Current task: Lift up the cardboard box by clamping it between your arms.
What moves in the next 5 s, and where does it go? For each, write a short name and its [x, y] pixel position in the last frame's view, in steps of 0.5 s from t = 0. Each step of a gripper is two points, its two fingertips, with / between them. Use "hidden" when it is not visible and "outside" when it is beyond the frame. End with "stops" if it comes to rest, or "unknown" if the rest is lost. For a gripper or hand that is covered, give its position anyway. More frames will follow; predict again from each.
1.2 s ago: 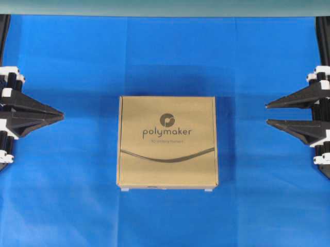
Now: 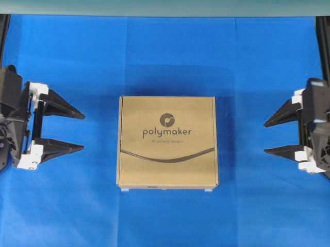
brown Polymaker cardboard box: [167, 143] [167, 143] [167, 143] [167, 143] [166, 143] [166, 143] [167, 141] [170, 137] [174, 128] [177, 115] [179, 107]
left gripper: [85, 117]/[84, 148] [94, 123]/[93, 153] [103, 123]/[103, 153] [113, 124]/[113, 154] [118, 125]/[118, 154] [120, 125]/[120, 154] [122, 123]/[121, 153] [122, 116]/[121, 148] [119, 105]/[119, 140] [115, 86]/[114, 127] [112, 75]/[110, 119]
right gripper: [264, 125]/[264, 151] [255, 127]/[255, 152] [238, 127]/[238, 152] [221, 128]/[222, 153] [214, 129]/[214, 154] [211, 130]/[212, 155] [213, 129]/[213, 154] [218, 124]/[219, 151] [227, 112]/[229, 142] [239, 94]/[241, 128] [246, 84]/[248, 122]

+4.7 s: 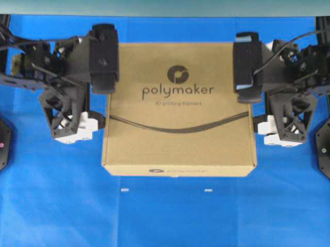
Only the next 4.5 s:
brown Polymaker cardboard box: [178, 110] [179, 106] [178, 117] [176, 128] [175, 138] [172, 143] stops
left gripper: [113, 79]/[111, 121] [111, 74]/[109, 118] [116, 88]/[115, 128] [122, 103]/[121, 138] [126, 117]/[126, 149] [127, 123]/[127, 153] [128, 125]/[127, 154] [127, 125]/[127, 155] [121, 119]/[121, 149] [100, 116]/[100, 145]
right gripper: [244, 87]/[246, 123] [246, 82]/[249, 121] [239, 96]/[241, 131] [231, 110]/[232, 141] [224, 123]/[225, 150] [218, 128]/[219, 154] [215, 130]/[216, 155] [215, 131]/[216, 156] [220, 129]/[221, 154] [241, 123]/[242, 148]

